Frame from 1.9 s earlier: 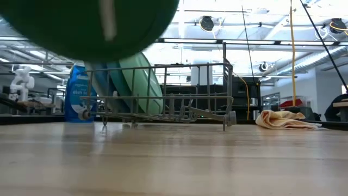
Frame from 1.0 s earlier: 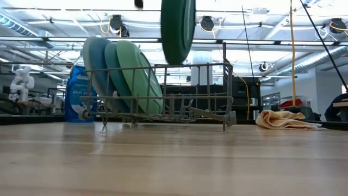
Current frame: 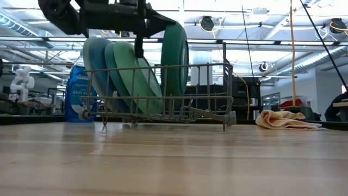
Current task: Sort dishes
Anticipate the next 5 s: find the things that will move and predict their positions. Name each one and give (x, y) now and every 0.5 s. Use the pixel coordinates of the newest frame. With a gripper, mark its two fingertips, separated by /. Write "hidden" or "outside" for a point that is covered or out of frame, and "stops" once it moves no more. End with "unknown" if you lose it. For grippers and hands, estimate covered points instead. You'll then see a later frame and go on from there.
dark green plate: (175, 66) (175, 67) (175, 68) (187, 73) (192, 76) (192, 76) (183, 72) (169, 72) (151, 79) stops
robot's left gripper: (174, 21)/(174, 21) (174, 29)/(174, 29) (173, 32)/(175, 26) (172, 26)/(173, 19) (170, 2)/outside outside outside outside outside outside outside
robot's right gripper: outside outside outside (207, 9)/(207, 9) (221, 10)/(221, 10) (237, 46)/(237, 46) (210, 43)/(210, 43) (183, 47)/(183, 47) (165, 59)/(165, 59) (209, 3)/(208, 7) outside

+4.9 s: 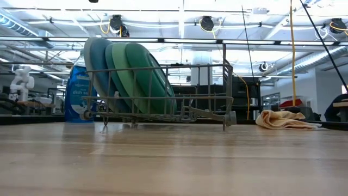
dark gray plate: hidden hidden hidden hidden hidden (307, 35) hidden hidden hidden (170, 20) (172, 31)
robot's left gripper: outside outside outside outside outside outside outside outside outside outside (169, 1)/(169, 1)

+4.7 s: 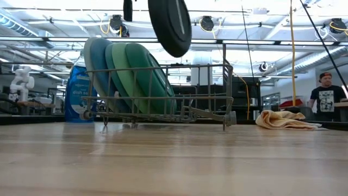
dark green plate: (151, 79) (150, 81) (150, 82) (150, 83) (150, 83) (150, 83) (150, 83) (149, 83) (149, 83) (150, 83) (157, 83)
dark gray plate: (170, 20) (174, 39) (179, 58) (180, 72) (179, 72) (179, 72) (180, 72) (179, 74) (177, 76) (177, 77) (181, 81)
wire dish rack: (159, 94) (158, 94) (157, 94) (156, 94) (156, 94) (156, 94) (156, 94) (156, 94) (156, 94) (158, 95) (169, 96)
robot's left gripper: outside (178, 11)/(178, 11) (181, 34)/(181, 34) (183, 34)/(184, 33) (183, 38)/(184, 36) (181, 41)/(186, 32) (183, 40)/(188, 31) (182, 43)/(187, 34) (175, 43)/(180, 35) (170, 27)/(175, 17) outside
robot's right gripper: outside outside outside outside outside outside (188, 2)/(188, 3) (174, 23)/(174, 23) (167, 45)/(167, 45) (167, 49)/(167, 49) (172, 55)/(172, 55)

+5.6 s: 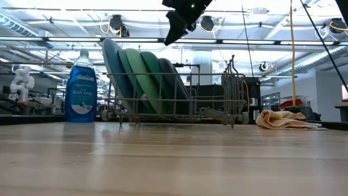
robot's left gripper: outside outside outside outside (108, 8)/(108, 8) (101, 20)/(101, 20) (96, 33)/(96, 33) (89, 40)/(89, 40) (86, 39)/(86, 39) stops
robot's right gripper: (163, 44)/(163, 44) (159, 31)/(159, 31) outside (250, 2)/(250, 2) (271, 28)/(271, 28) (276, 33)/(276, 33) (278, 41)/(278, 41) stops

